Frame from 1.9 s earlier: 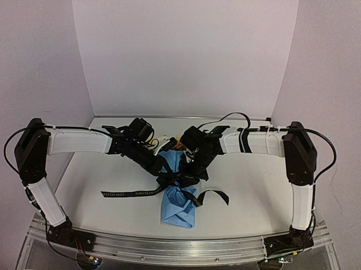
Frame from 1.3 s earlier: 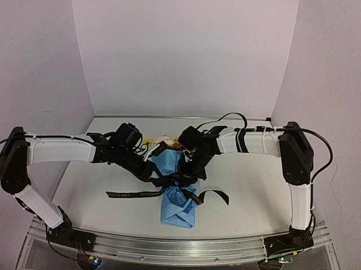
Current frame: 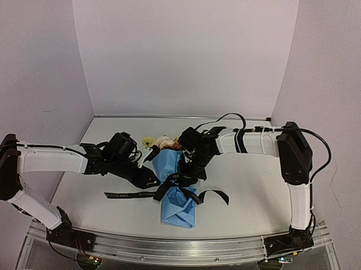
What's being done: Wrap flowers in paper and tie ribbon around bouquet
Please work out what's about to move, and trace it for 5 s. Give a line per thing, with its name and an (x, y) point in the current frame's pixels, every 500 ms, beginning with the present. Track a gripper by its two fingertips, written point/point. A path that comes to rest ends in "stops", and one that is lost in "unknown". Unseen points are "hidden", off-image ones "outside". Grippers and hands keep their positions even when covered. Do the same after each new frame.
left gripper: (157, 185)/(161, 182) (162, 183)/(165, 180) (166, 181)/(169, 178) (169, 180)/(172, 177) (170, 178)/(173, 175) (170, 181)/(173, 178) (170, 184)/(173, 182) stops
right gripper: (178, 185)/(177, 178) (178, 185)/(177, 178) (178, 185)/(177, 178) (178, 185)/(176, 177) (176, 184)/(175, 177) (175, 183)/(174, 177) (175, 182)/(174, 177) (178, 179)/(177, 174) (180, 177)/(180, 173) (182, 175)/(182, 172) (183, 175)/(183, 171)

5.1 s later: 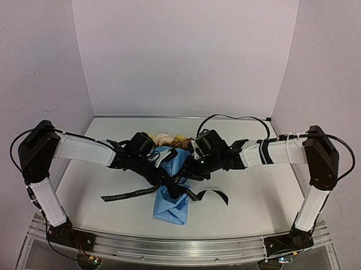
left gripper: (170, 184)/(173, 182) (170, 184)/(173, 182) (170, 184)/(173, 182) (172, 184)/(174, 181) (174, 183)/(176, 181) (176, 183)/(179, 181) (177, 186)/(180, 183) (176, 186)/(180, 183) (174, 180)/(179, 175) (170, 174)/(174, 170) (169, 173)/(173, 169)
right gripper: (183, 175)/(183, 171) (183, 177)/(183, 173) (182, 178)/(181, 174) (183, 182)/(182, 178) (183, 184)/(182, 180) (183, 184)/(182, 180) (183, 184)/(182, 180) (183, 184)/(182, 180) (182, 185)/(181, 181) (179, 174)/(178, 170) (180, 173)/(179, 169)

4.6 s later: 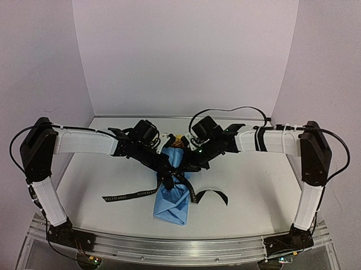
right gripper: (178, 171)/(178, 168) (180, 174)/(179, 170) (180, 177)/(178, 172) (175, 181)/(173, 176) (171, 186)/(168, 180) (172, 191)/(168, 185) (172, 192)/(168, 185) (173, 191)/(169, 185) (177, 192)/(174, 187) (183, 191)/(180, 186) (189, 189)/(187, 186)

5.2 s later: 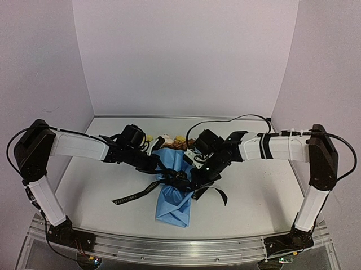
black printed ribbon: (173, 186) (174, 186) (174, 187) (175, 187) (173, 186) (171, 187) (170, 187) (170, 187) (170, 184) (167, 178) (164, 172)
left gripper: (163, 173)/(166, 169) (158, 175)/(161, 171) (153, 177)/(156, 173) (148, 178)/(151, 174) (142, 177)/(145, 173) (135, 179)/(138, 175) (128, 179)/(131, 175) (123, 178)/(125, 174) (123, 171)/(125, 168) (124, 169)/(126, 166) (124, 166)/(127, 163)
right gripper: (193, 188)/(191, 184) (197, 189)/(195, 185) (201, 190)/(199, 186) (205, 191)/(203, 187) (209, 195)/(208, 191) (213, 198)/(211, 194) (216, 198)/(214, 194) (218, 195)/(217, 192) (217, 196)/(216, 193) (206, 181)/(205, 178) (193, 163)/(191, 160)

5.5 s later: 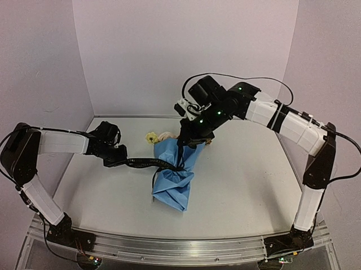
flower bouquet in blue paper: (176, 168) (173, 178) (172, 183) stops
black printed ribbon: (161, 166) (163, 181) (162, 189) (160, 189) stops
left gripper: (125, 164)/(127, 161) (122, 167)/(125, 164) (121, 169)/(123, 166) (123, 169)/(125, 166) (125, 168)/(127, 165) (126, 168)/(128, 164) (127, 166)/(130, 163) (128, 166)/(131, 162) (130, 168)/(133, 164) (133, 167)/(136, 164) (146, 168)/(150, 164)
right gripper: (181, 147)/(179, 143) (199, 185)/(197, 182) (208, 195)/(204, 194) (202, 189)/(195, 188) (192, 197)/(186, 192) (190, 197)/(183, 191) (193, 197)/(186, 191) (195, 198)/(188, 192) (188, 205)/(181, 198) (190, 202)/(182, 196) (189, 192)/(182, 187)

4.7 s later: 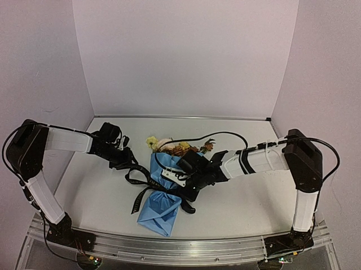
flower bouquet in blue paper: (170, 182) (170, 182) (170, 182) (169, 182) (168, 180) (167, 173) (166, 169) (166, 167) (168, 170) (173, 180) (176, 184)
black printed ribbon: (158, 189) (157, 190) (157, 190) (157, 188) (156, 185) (159, 174) (159, 167) (159, 165) (160, 171) (162, 184) (164, 190)
left gripper: (135, 167)/(138, 164) (155, 169)/(161, 164) (178, 203)/(186, 196) (174, 199)/(181, 190) (170, 191)/(176, 184) (170, 179)/(174, 174) (170, 172)/(173, 168) (170, 169)/(173, 165) (168, 172)/(172, 168) (165, 181)/(171, 175) (160, 182)/(166, 176)
right gripper: (190, 201)/(182, 195) (188, 183)/(182, 180) (191, 182)/(188, 178) (189, 183)/(187, 180) (188, 189)/(185, 184) (185, 189)/(182, 184) (180, 191)/(177, 185) (176, 190)/(173, 184) (181, 191)/(178, 185) (191, 198)/(187, 191) (196, 201)/(191, 194)

